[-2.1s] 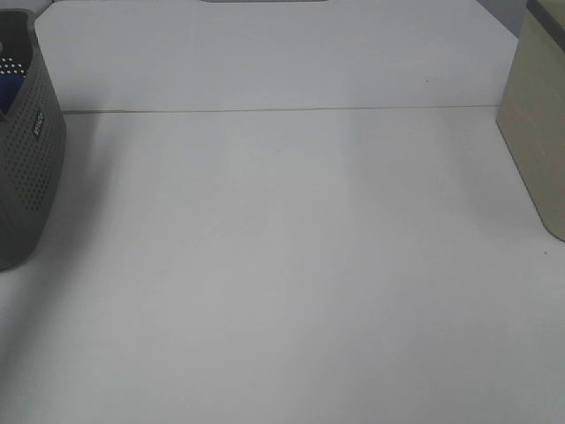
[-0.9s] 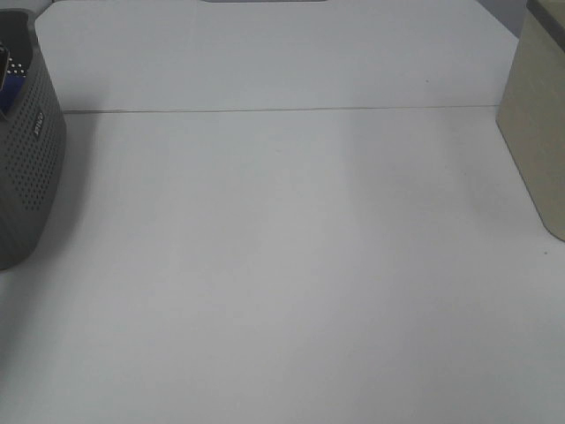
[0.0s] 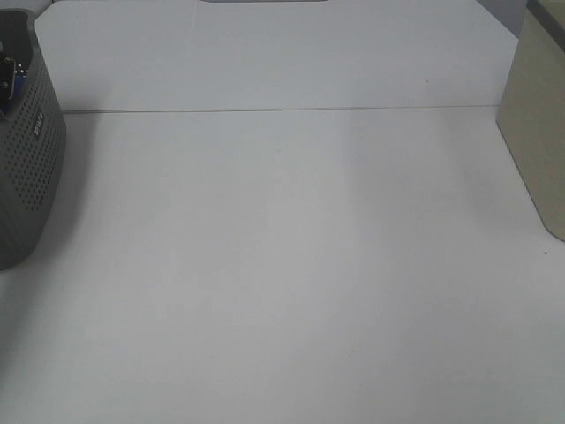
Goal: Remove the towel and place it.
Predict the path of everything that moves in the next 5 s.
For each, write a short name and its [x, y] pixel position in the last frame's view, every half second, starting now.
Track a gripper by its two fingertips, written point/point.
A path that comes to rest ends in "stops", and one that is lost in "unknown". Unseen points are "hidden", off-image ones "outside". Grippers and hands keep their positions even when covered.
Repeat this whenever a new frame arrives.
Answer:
blue towel: [7, 91] [7, 91] [7, 91] [9, 74] [31, 51] [76, 47] [103, 54] [113, 55] [124, 56] [131, 58] [137, 58]
right gripper: outside outside outside outside outside [420, 140]/[469, 93] [320, 65]/[349, 32] [272, 74]/[300, 42] [225, 82]/[251, 51] [210, 82]/[222, 67] [219, 77]/[222, 72]

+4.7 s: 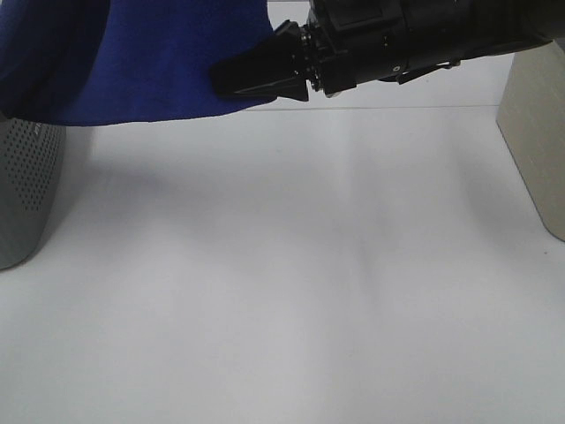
blue towel: [132, 58] [140, 57] [141, 41] [311, 85] [305, 83] [287, 77] [283, 66] [289, 57] [279, 58] [270, 60] [278, 67]

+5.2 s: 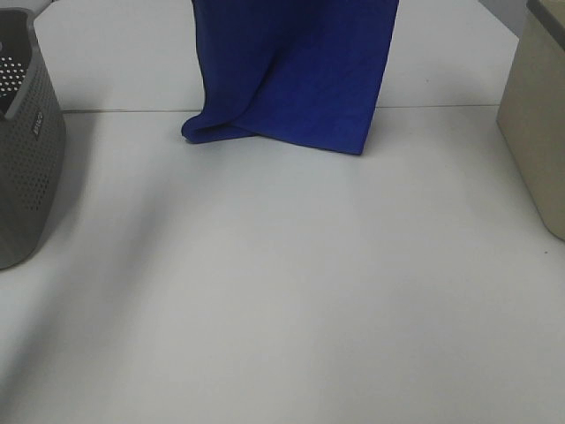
blue towel: [291, 69] [287, 70] [272, 72] [264, 90] [272, 151] [285, 258] [290, 288] [292, 296] [295, 304] stops
left gripper: outside outside outside outside [28, 125]/[21, 134] [25, 319]/[17, 331] outside outside outside outside [111, 268]/[26, 275]
right gripper: outside outside outside outside [514, 115]/[522, 125] [504, 288]/[514, 301] outside outside outside outside [489, 209]/[561, 233]

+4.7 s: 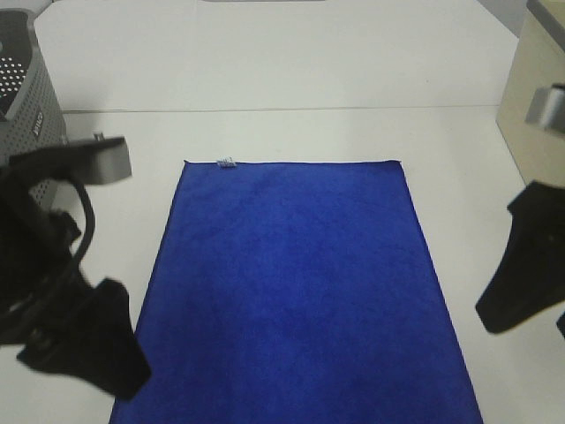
left gripper: [138, 390]/[35, 396] [88, 161]/[17, 169] [126, 124]/[64, 134] [170, 102]/[115, 112] [192, 129]/[143, 138] [196, 158]/[149, 166] [188, 168]/[142, 178] [183, 170]/[136, 182] [196, 169]/[150, 181] [227, 166]/[186, 176] [229, 171]/[205, 174]
right gripper: [484, 323]/[563, 334] [493, 110]/[560, 145] [467, 87]/[534, 123] [438, 78]/[507, 112] [414, 104]/[477, 134] [401, 144]/[460, 170] [396, 159]/[453, 183] [395, 163]/[450, 187] [387, 162]/[438, 184] [366, 162]/[407, 181] [370, 170]/[392, 177]

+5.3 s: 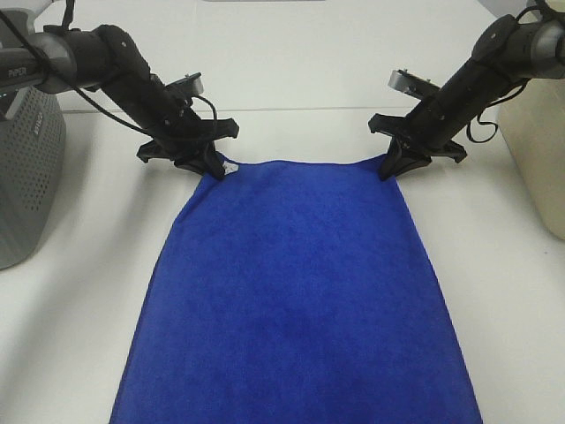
blue towel: [296, 306] [292, 293] [290, 278] [290, 268] [289, 266] [288, 267] [288, 271] [288, 275] [287, 277] [287, 280] [286, 282]
left gripper: [221, 176]/[216, 176] [220, 138]/[215, 138] [218, 105]/[214, 105] [215, 87]/[211, 88] [213, 88]/[209, 89] [210, 89]/[205, 91] [211, 94]/[205, 97] [211, 100]/[206, 102] [212, 97]/[193, 98] [213, 92]/[177, 91] [215, 87]/[162, 85]
right gripper: [381, 175]/[386, 176] [376, 142]/[380, 144] [372, 107]/[376, 111] [367, 81]/[371, 86] [362, 73]/[366, 78] [357, 79]/[361, 83] [356, 90]/[360, 94] [355, 100]/[359, 105] [360, 86]/[376, 92] [367, 64]/[396, 74] [374, 43]/[417, 56]

